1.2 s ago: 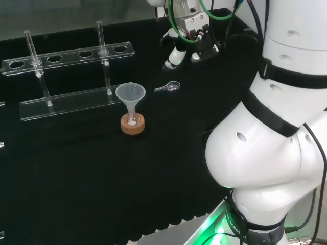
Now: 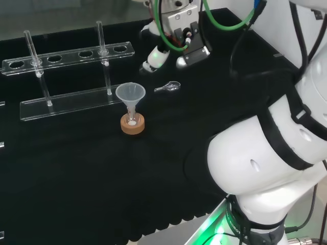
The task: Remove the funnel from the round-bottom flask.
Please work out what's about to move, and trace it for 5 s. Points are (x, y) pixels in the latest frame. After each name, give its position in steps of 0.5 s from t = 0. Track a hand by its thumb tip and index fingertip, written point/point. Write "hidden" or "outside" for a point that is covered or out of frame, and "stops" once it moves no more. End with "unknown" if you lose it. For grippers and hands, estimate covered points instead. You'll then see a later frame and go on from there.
translucent plastic funnel: (131, 96) (131, 96) (131, 96) (131, 96) (131, 96) (131, 96) (131, 96) (131, 97) (130, 96) (128, 88) (125, 81)
white robot hand: (143, 71)/(142, 38) (132, 84)/(131, 49) (122, 97)/(121, 60) (120, 105)/(117, 70) (121, 107)/(118, 73) (121, 109)/(118, 76) (121, 112)/(117, 80) (122, 113)/(118, 83) (123, 112)/(119, 83) (122, 104)/(118, 75) (121, 95)/(118, 66)

